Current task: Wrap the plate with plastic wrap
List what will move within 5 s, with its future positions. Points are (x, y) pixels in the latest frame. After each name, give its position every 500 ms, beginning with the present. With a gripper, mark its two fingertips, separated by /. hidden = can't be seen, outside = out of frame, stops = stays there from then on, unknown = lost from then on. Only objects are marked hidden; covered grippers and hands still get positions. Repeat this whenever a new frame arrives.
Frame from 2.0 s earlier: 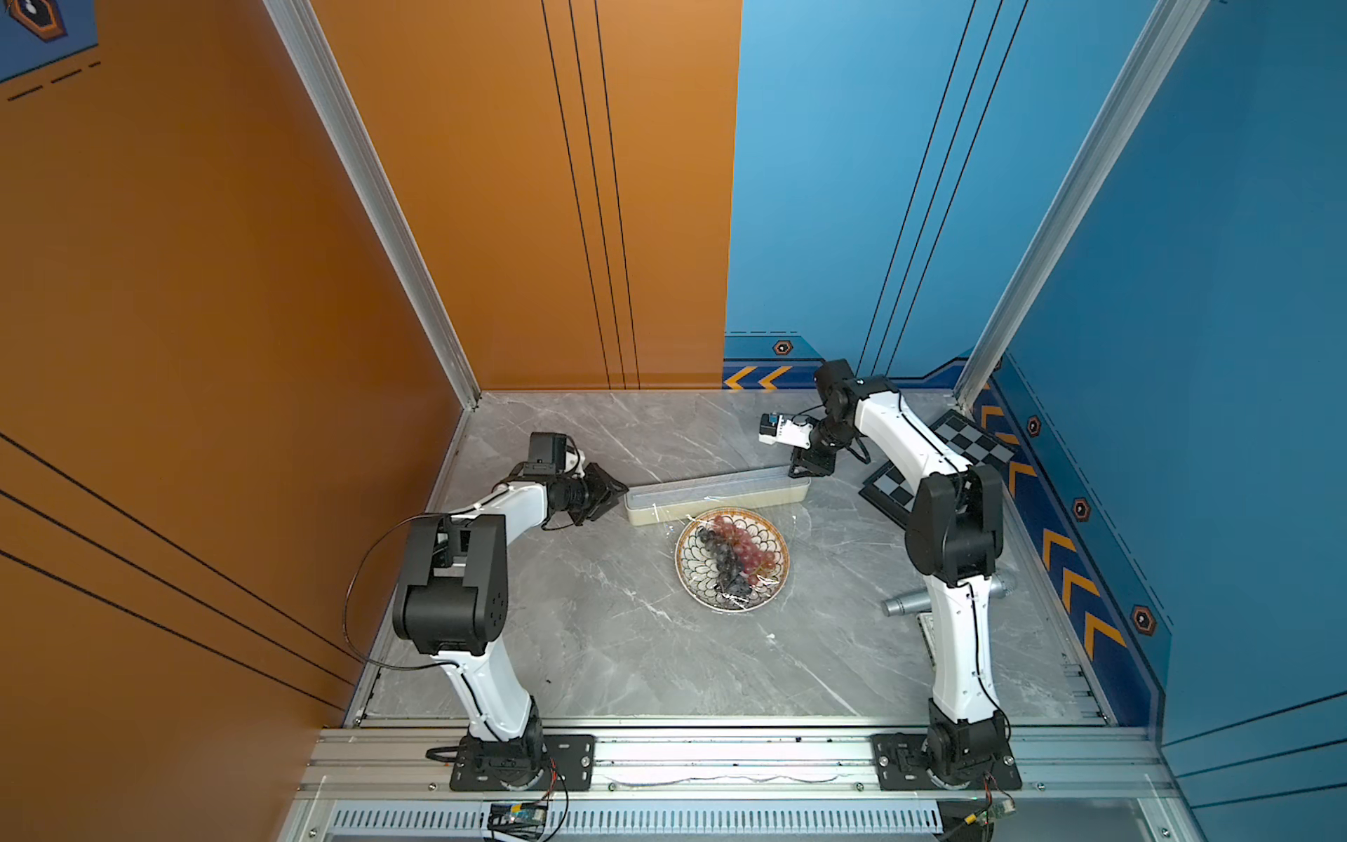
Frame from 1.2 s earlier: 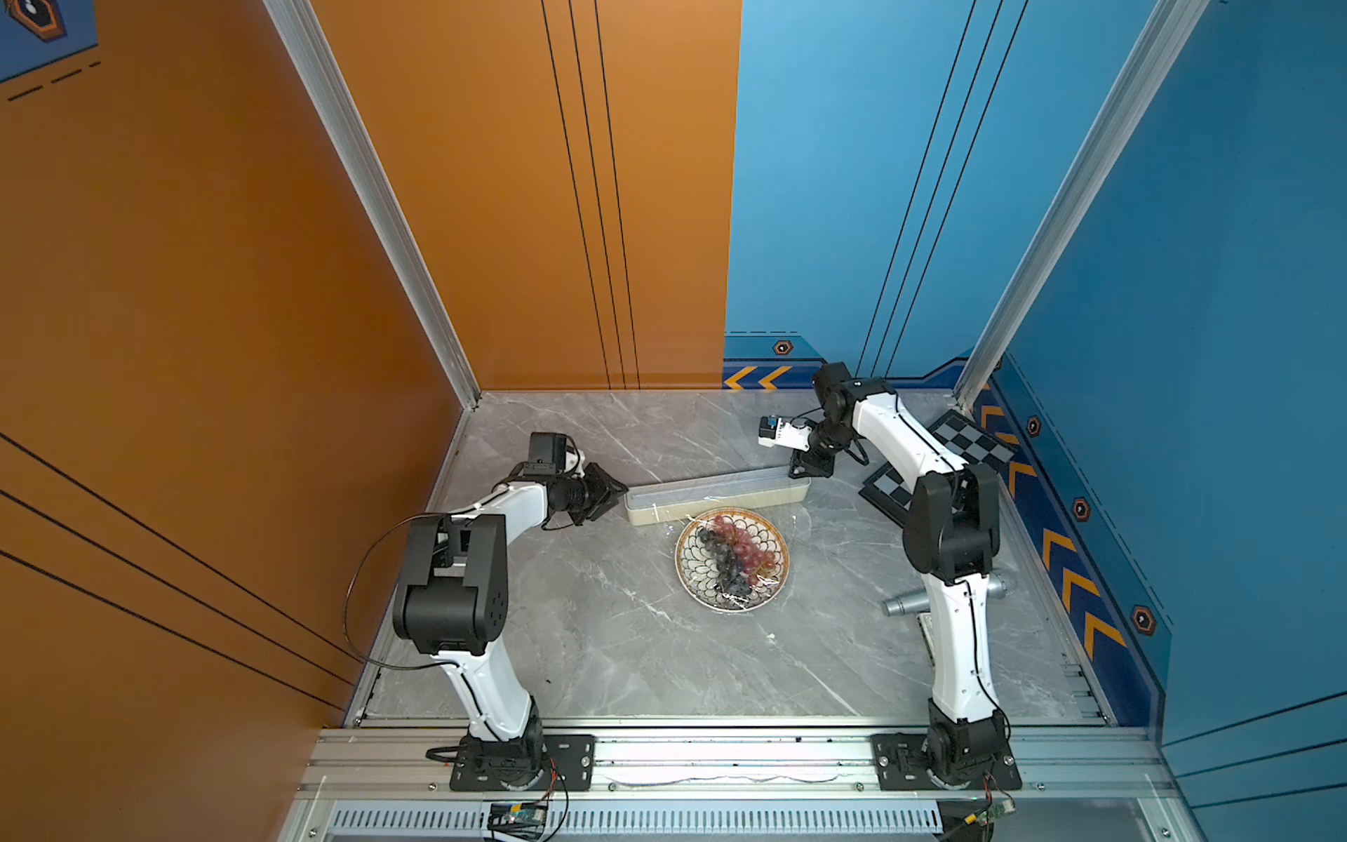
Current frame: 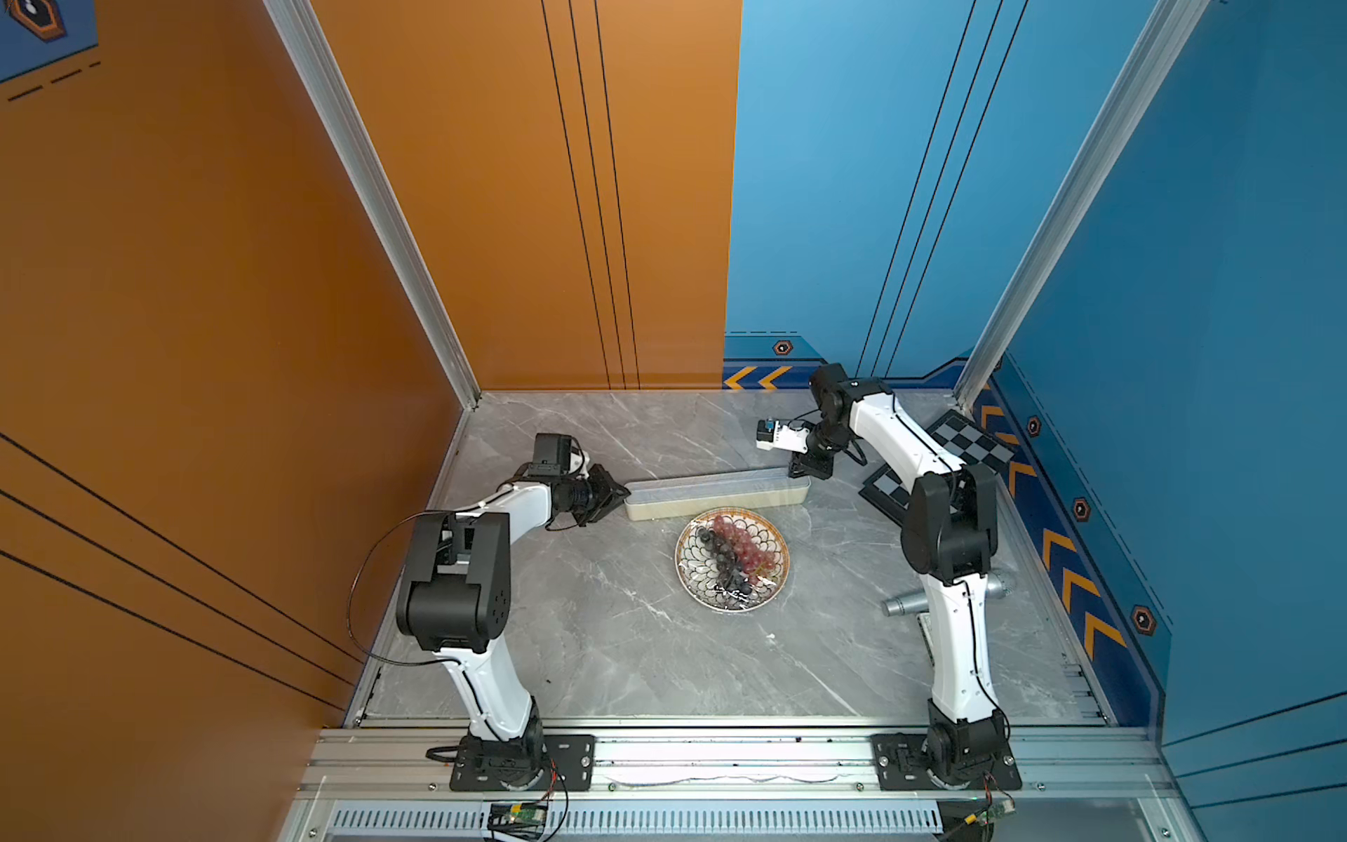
robot's left gripper: (624, 499)/(629, 493) (625, 497)/(629, 492) (625, 495)/(630, 491) (627, 494)/(631, 489) (630, 493)/(634, 489) (632, 493)/(636, 489) (636, 494)/(640, 490) (638, 493)/(641, 489) (640, 492)/(644, 488) stops
robot's right gripper: (792, 475)/(792, 471) (791, 476)/(791, 472) (785, 476)/(785, 472) (765, 479)/(765, 475) (745, 480)/(745, 476) (727, 481)/(728, 477) (702, 483)/(702, 479) (687, 483)/(687, 479) (673, 484)/(673, 479) (664, 485)/(664, 480) (655, 486)/(655, 480)

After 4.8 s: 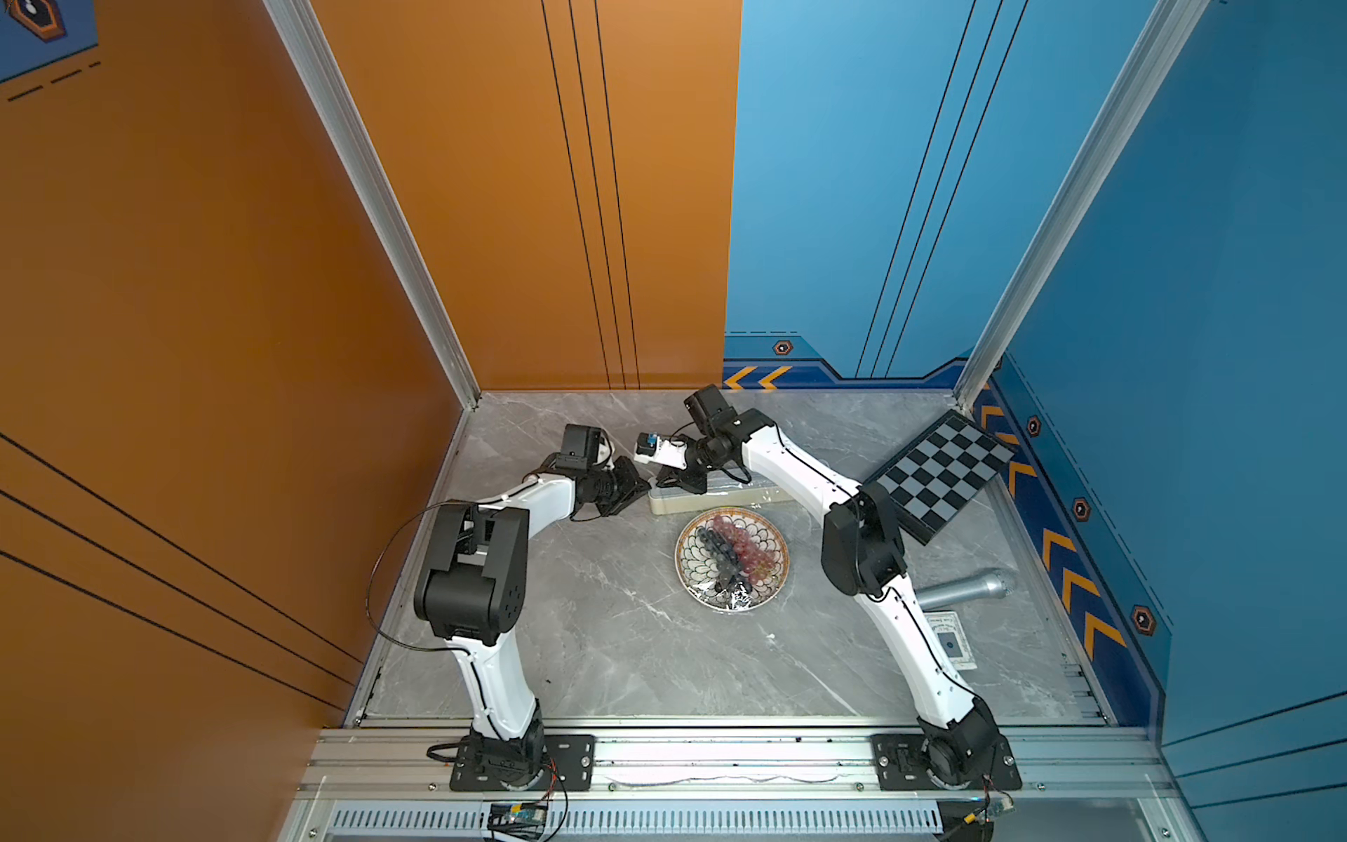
robot's left gripper: (649, 489)/(651, 487) (648, 490)/(651, 488) (622, 493)/(630, 485) (637, 491)/(659, 469) stops
robot's right gripper: (658, 485)/(658, 480) (649, 485)/(650, 476) (676, 467)/(683, 447) (784, 473)/(810, 461) (797, 494)/(822, 497) (792, 498)/(815, 504) (776, 494)/(791, 499) (787, 494)/(788, 495) (797, 498)/(798, 498) (806, 502)/(806, 502) (813, 505)/(814, 505)

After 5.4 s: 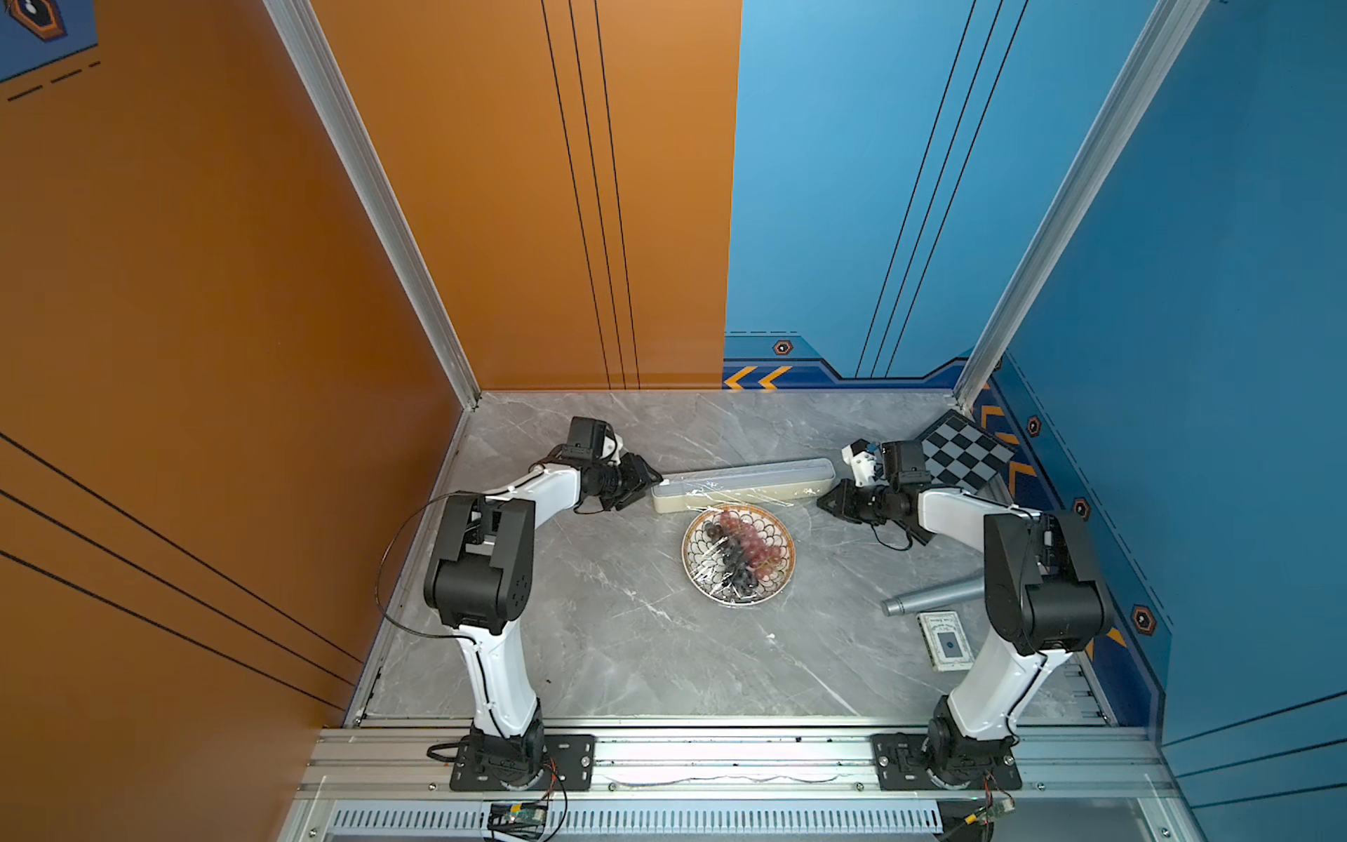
patterned plate of grapes: (739, 554) (739, 554) (739, 554) (743, 554) (745, 580) stops
clear plastic wrap sheet: (739, 549) (739, 549) (739, 549) (743, 549) (745, 574) (745, 579) stops
robot's left gripper: (644, 492)/(660, 479) (615, 482)/(640, 465) (674, 537)/(707, 519) (692, 543)/(724, 525) (687, 576)/(723, 557) (668, 510)/(701, 489) (688, 518)/(701, 510) (684, 521)/(684, 521) (688, 548)/(690, 547) (662, 542)/(686, 528) (693, 551)/(709, 543)
robot's right gripper: (819, 503)/(822, 504) (840, 489)/(861, 496) (787, 534)/(821, 547) (755, 543)/(787, 557) (769, 569)/(803, 584) (816, 533)/(846, 554) (806, 517)/(824, 532) (818, 540)/(819, 541) (808, 572)/(811, 574) (826, 554)/(850, 565) (806, 559)/(826, 570)

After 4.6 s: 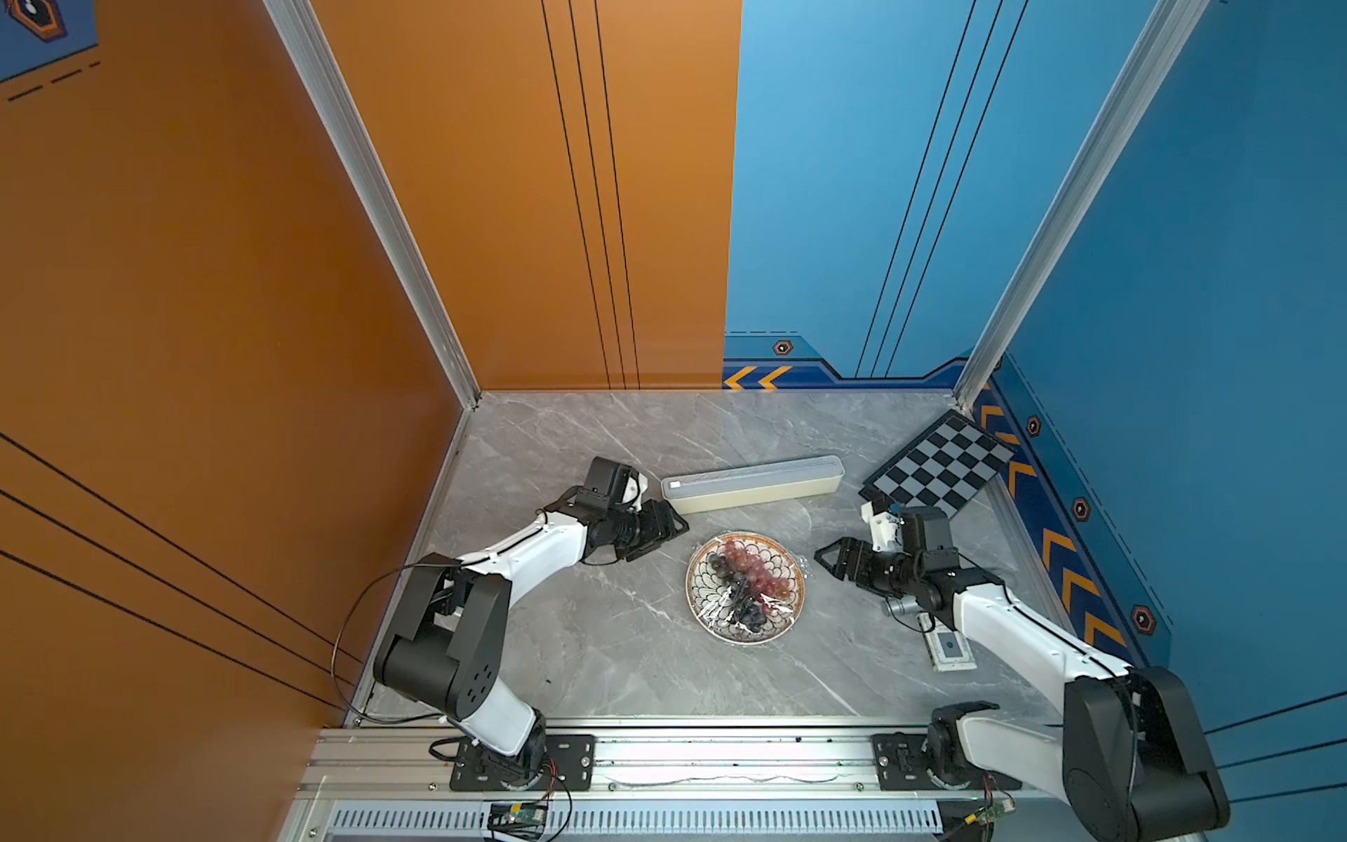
robot's left gripper: (662, 543)/(688, 528) (694, 551)/(706, 544) (687, 550)/(697, 544) (690, 557)/(697, 553) (666, 554)/(688, 543) (685, 582)/(712, 562) (701, 558)/(726, 539) (673, 567)/(703, 546) (697, 589)/(726, 564) (707, 575)/(737, 551) (665, 555)/(701, 532)
robot's right gripper: (816, 556)/(843, 568) (806, 560)/(825, 569) (805, 573)/(812, 576) (792, 576)/(796, 578) (807, 550)/(834, 565) (761, 556)/(791, 573) (753, 565)/(783, 586) (782, 554)/(814, 577) (750, 563)/(782, 584) (754, 593)/(787, 617) (802, 580)/(837, 608)

